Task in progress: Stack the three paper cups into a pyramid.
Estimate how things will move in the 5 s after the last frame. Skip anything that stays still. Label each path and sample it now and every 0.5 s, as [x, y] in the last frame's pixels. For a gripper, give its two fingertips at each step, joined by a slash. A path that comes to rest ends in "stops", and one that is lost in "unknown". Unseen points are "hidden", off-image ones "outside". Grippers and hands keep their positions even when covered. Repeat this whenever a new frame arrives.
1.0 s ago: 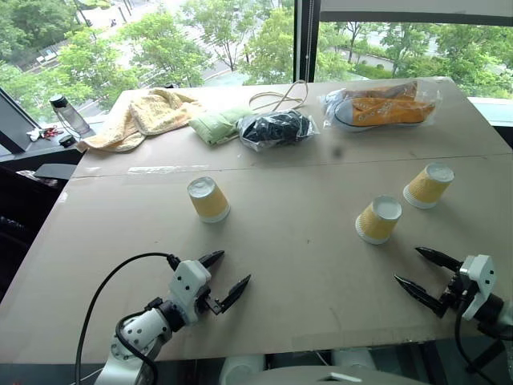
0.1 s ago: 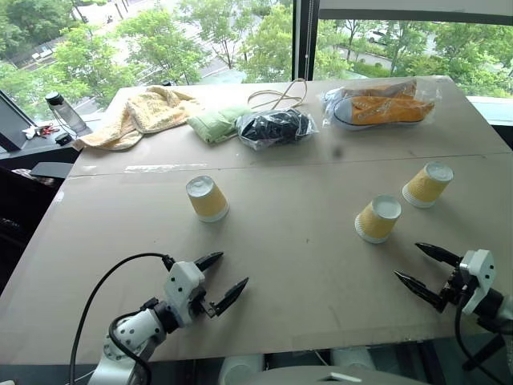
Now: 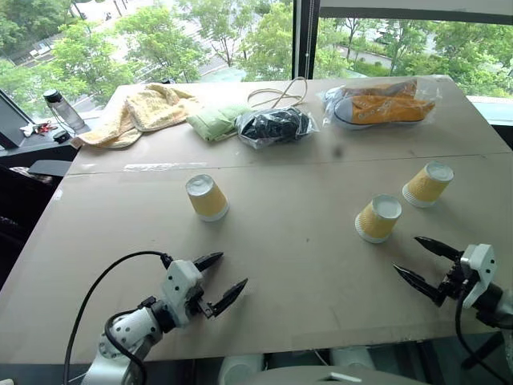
yellow paper cup: [378, 220] [378, 220] [342, 215] [306, 210] [287, 212] [286, 214] stops
yellow paper cup: [428, 184] [428, 184] [428, 184] [428, 184] [428, 184] [428, 184] [428, 184] [428, 184] [393, 188] [327, 217] [325, 216]
left gripper: [223, 253]/[247, 279] [227, 216]/[240, 257] [216, 213]/[229, 255] [205, 211]/[218, 254] [208, 207]/[221, 248] [238, 192]/[251, 231] [269, 178]/[282, 214] [262, 187]/[276, 224] [261, 183]/[273, 225] [237, 188]/[249, 231] [211, 182]/[233, 217]
right gripper: [414, 237]/[394, 265] [390, 192]/[368, 219] [347, 187]/[330, 214] [304, 183]/[291, 209] [309, 180]/[294, 203] [383, 168]/[355, 184] [456, 156]/[416, 165] [446, 161]/[417, 165] [410, 165]/[383, 175] [333, 194]/[314, 216] [347, 186]/[329, 214]

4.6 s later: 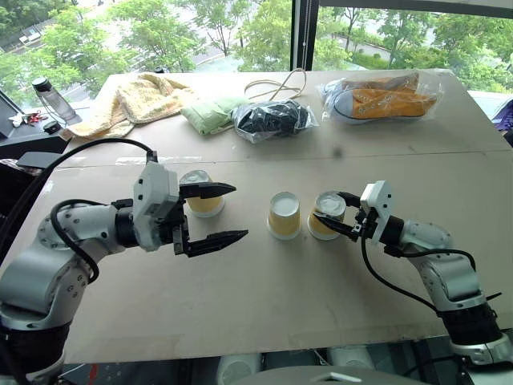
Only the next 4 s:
yellow paper cup: [204, 196] [204, 196] [204, 196] [204, 196] [232, 179] [278, 163] [311, 190] stops
left gripper: [236, 188]/[248, 232] [205, 180]/[230, 213] [174, 172]/[211, 194] [185, 171]/[219, 187] [222, 156]/[250, 172] [274, 140]/[295, 158] [316, 162]/[331, 191] [318, 151]/[334, 187] [322, 110]/[343, 155]
right gripper: [333, 192]/[313, 213] [350, 184]/[333, 214] [366, 176]/[353, 216] [367, 164]/[356, 209] [372, 164]/[360, 210] [383, 171]/[369, 216] [395, 185]/[377, 227] [395, 188]/[376, 230] [392, 192]/[374, 231]

